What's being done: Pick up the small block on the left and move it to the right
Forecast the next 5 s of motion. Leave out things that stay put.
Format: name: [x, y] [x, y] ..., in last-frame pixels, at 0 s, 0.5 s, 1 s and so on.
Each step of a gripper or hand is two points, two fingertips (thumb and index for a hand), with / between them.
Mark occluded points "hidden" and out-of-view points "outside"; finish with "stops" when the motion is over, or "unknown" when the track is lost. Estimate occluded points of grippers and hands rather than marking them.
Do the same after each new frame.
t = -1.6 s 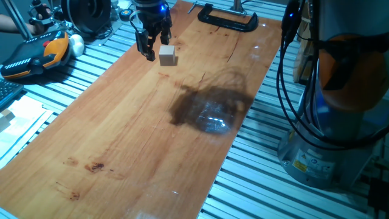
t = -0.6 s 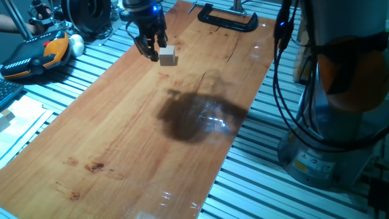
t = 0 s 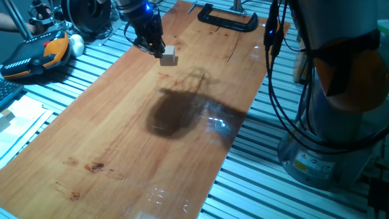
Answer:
operator's hand: [42, 23]/[49, 13] [41, 21]/[48, 12] [40, 20]/[47, 10] [27, 7]/[34, 2] outside outside outside [31, 8]/[40, 5] [32, 9]/[41, 6] stops
gripper: [159, 55]/[161, 52] [160, 53]/[160, 53] [160, 53]/[160, 53] [160, 53]/[160, 53] [158, 54]/[160, 52] [156, 54]/[164, 43] [152, 47]/[161, 33] [155, 40]/[163, 27] [160, 37]/[167, 24] [161, 41]/[167, 27] [162, 43]/[168, 29]

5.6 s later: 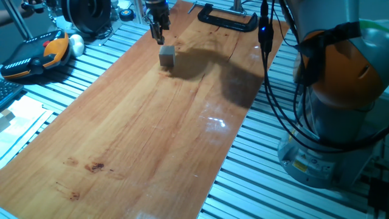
operator's hand: [33, 10]/[41, 6] outside outside [24, 7]/[32, 3] [24, 7]/[32, 4] [26, 9]/[34, 4] [26, 9]/[34, 5] [27, 10]/[35, 6] [28, 11]/[36, 6] [28, 11]/[36, 6] [22, 8]/[30, 4]
gripper: [160, 42]/[166, 28] [160, 42]/[167, 28] [161, 43]/[166, 29] [161, 47]/[165, 33] [160, 51]/[165, 37] [160, 53]/[164, 40] [160, 55]/[165, 42] [162, 56]/[166, 43] [164, 57]/[167, 44] [165, 57]/[167, 47] [161, 54]/[164, 44]

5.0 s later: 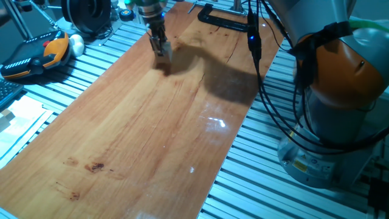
small wooden block: [163, 52] [161, 55] [161, 59] [158, 59] [150, 60] [143, 60] [137, 68] [131, 77] [126, 89] [121, 103] [120, 110]
gripper: [161, 54]/[164, 44] [157, 55]/[162, 45] [155, 60]/[163, 49] [156, 61]/[163, 49] [155, 60]/[162, 49] [136, 59]/[145, 48] [130, 70]/[142, 59] [122, 77]/[136, 65] [117, 90]/[132, 78] [109, 105]/[125, 92] [110, 112]/[125, 100]

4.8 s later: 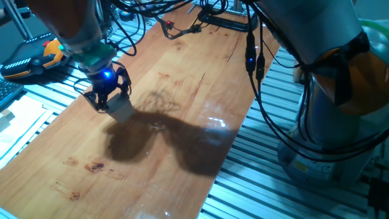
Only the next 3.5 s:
small wooden block: [120, 108] [121, 113] [123, 119] [124, 123] stops
gripper: [109, 109]/[125, 97] [111, 116]/[127, 104] [114, 123]/[129, 111] [111, 123]/[131, 110] [107, 114]/[129, 99] [113, 95]/[129, 80] [124, 76]/[129, 70] [136, 61]/[136, 61]

